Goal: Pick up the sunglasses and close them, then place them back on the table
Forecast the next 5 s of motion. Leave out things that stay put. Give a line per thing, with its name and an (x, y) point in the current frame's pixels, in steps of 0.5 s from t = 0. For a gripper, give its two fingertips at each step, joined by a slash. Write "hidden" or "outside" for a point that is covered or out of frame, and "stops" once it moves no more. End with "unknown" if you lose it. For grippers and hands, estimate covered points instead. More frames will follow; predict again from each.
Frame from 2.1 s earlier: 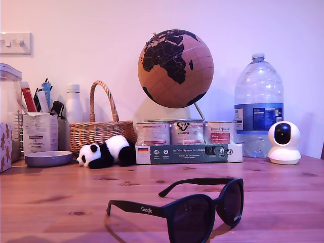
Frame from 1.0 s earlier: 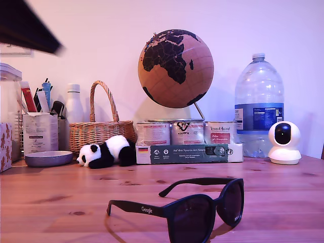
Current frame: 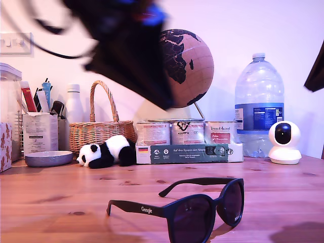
black sunglasses: (185, 209) (185, 209) (185, 209) (185, 209) (185, 209) (201, 200) (207, 160) (188, 161) (175, 154) (175, 167) (192, 153)
robot's left gripper: (173, 109)/(175, 108) (193, 168)/(213, 168) (205, 191)/(233, 194) (205, 218)/(233, 225) (218, 224)/(234, 228) (214, 230)/(220, 233) (228, 166)/(232, 167) (206, 177)/(211, 179) (193, 171)/(196, 173) (193, 187)/(197, 190) (213, 160)/(218, 161)
robot's right gripper: (306, 88)/(307, 88) (318, 90)/(318, 90) (318, 90)/(318, 90) (323, 91)/(323, 91) outside outside (317, 79)/(317, 79) (279, 69)/(279, 70) (256, 57)/(256, 57) (230, 90)/(230, 91) (218, 102)/(218, 102)

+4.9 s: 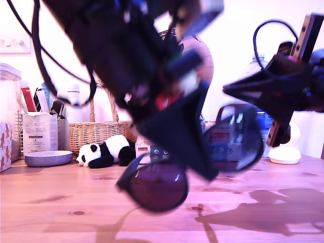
black sunglasses: (193, 157) (189, 138) (184, 131) (180, 132) (180, 133) (182, 132) (188, 125) (196, 116) (205, 108) (194, 117) (205, 107)
robot's left gripper: (210, 176)/(214, 178) (220, 141)/(224, 142) (199, 147)/(202, 148) (198, 148)/(202, 148) (197, 150)/(200, 151) (199, 149)/(202, 150) (207, 140)/(210, 140) (213, 131)/(217, 132) (219, 124)/(222, 125) (212, 132)/(215, 133) (221, 123)/(225, 124)
robot's right gripper: (224, 91)/(224, 92) (189, 137)/(189, 137) (227, 118)/(227, 119) (203, 87)/(203, 88) (195, 75)/(193, 89) (194, 78)/(193, 93) (208, 83)/(208, 101) (190, 92)/(190, 111) (177, 113)/(180, 132) (202, 110)/(204, 126) (188, 89)/(188, 89)

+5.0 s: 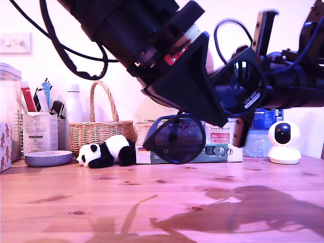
black sunglasses: (205, 107) (209, 104) (206, 105) (202, 103) (211, 83) (217, 73) (223, 61) (228, 47) (223, 52) (203, 65) (178, 74)
robot's left gripper: (221, 123)/(225, 124) (225, 118)/(229, 118) (224, 118)/(228, 119) (213, 127)/(216, 127) (227, 98)/(230, 98) (242, 53)/(246, 52) (238, 52)/(243, 50) (249, 46)/(253, 43) (237, 58)/(241, 56) (213, 75)/(217, 73) (189, 85)/(192, 84)
robot's right gripper: (188, 89)/(188, 89) (181, 82)/(181, 83) (168, 81)/(168, 82) (194, 112)/(194, 113) (202, 151)/(202, 152) (187, 138)/(187, 138) (181, 127)/(181, 128) (165, 118)/(166, 121) (166, 74)/(165, 87) (172, 62)/(169, 77) (172, 67)/(170, 77)

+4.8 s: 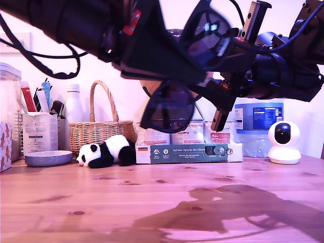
black sunglasses: (187, 67) (164, 85) (161, 114) (158, 144) (156, 171) (156, 192) (156, 209) stops
robot's left gripper: (200, 79)/(203, 77) (180, 96)/(182, 95) (157, 131)/(159, 132) (159, 162)/(163, 161) (174, 184)/(178, 180) (169, 200)/(178, 192) (168, 198)/(179, 190) (153, 186)/(164, 180) (156, 162)/(156, 162) (176, 141)/(176, 141) (149, 63)/(149, 63)
robot's right gripper: (173, 67)/(170, 77) (167, 79)/(166, 88) (194, 110)/(195, 112) (195, 108)/(196, 108) (242, 29)/(242, 29) outside outside outside (270, 0)/(271, 1) outside (282, 1)/(283, 1)

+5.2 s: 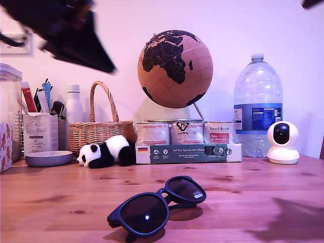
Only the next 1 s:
robot's left gripper: (120, 73)/(120, 73) (51, 62)/(51, 62) (13, 45)/(13, 45)
robot's right gripper: (303, 2)/(303, 2) outside outside

